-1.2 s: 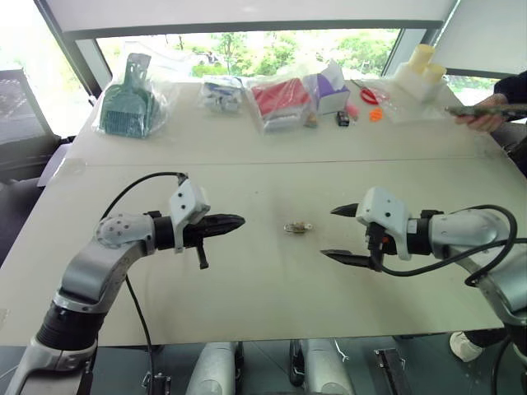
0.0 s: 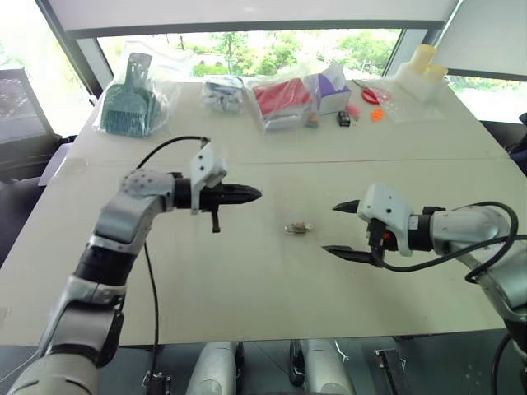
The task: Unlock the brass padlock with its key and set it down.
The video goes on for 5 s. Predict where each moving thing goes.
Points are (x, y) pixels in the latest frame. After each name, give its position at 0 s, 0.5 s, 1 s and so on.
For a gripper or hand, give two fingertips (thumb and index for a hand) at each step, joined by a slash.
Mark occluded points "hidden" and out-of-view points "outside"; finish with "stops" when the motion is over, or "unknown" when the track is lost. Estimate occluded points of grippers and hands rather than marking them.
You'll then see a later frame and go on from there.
brass padlock with key: (298, 228) (298, 228) (298, 228) (300, 229) (296, 213) (288, 189) (285, 192) (283, 194) (282, 196) (280, 195) (279, 193)
dark smartphone: hidden hidden (519, 95) (507, 109) (496, 120) (492, 124) (491, 128) (490, 129) (489, 129) (484, 131) (482, 132)
left gripper: (262, 193)/(262, 196) (288, 205)/(291, 232) (295, 211)/(301, 242) (299, 219)/(304, 239) (296, 207)/(300, 219) (287, 183)/(290, 196) (284, 187)/(287, 199) (283, 188)/(284, 201) (282, 189)/(282, 202) (279, 189)/(281, 201) (280, 181)/(281, 204)
right gripper: (332, 209)/(322, 247) (334, 211)/(323, 250) (336, 211)/(323, 250) (335, 212)/(322, 250) (328, 199)/(316, 238) (308, 178)/(300, 214) (296, 177)/(292, 206) (295, 182)/(293, 204) (294, 188)/(295, 202) (286, 173)/(285, 203) (282, 179)/(282, 197)
human hand: outside outside (522, 88)/(509, 100) (506, 97)/(492, 109) (491, 106)/(476, 117) (484, 112)/(470, 120) (481, 114)/(468, 122) (480, 112)/(466, 122) (478, 111)/(464, 122) (466, 115)/(453, 125) (462, 117)/(454, 126)

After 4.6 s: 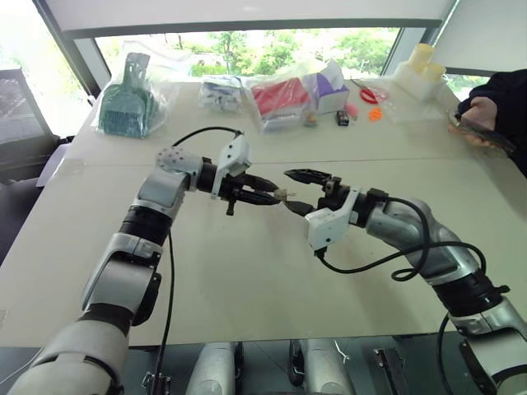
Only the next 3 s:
brass padlock with key: (280, 195) (278, 192) (278, 190) (279, 190) (280, 192) (287, 199) (292, 210)
left gripper: (279, 188)/(281, 201) (280, 180)/(281, 204) (275, 177)/(276, 200) (269, 184)/(269, 192) (269, 193)/(269, 196) (251, 195)/(251, 198) (238, 204)/(238, 207)
right gripper: (283, 173)/(282, 202) (281, 181)/(282, 196) (281, 186)/(282, 193) (282, 185)/(283, 193) (283, 188)/(284, 195) (289, 196)/(291, 203) (295, 208)/(296, 215)

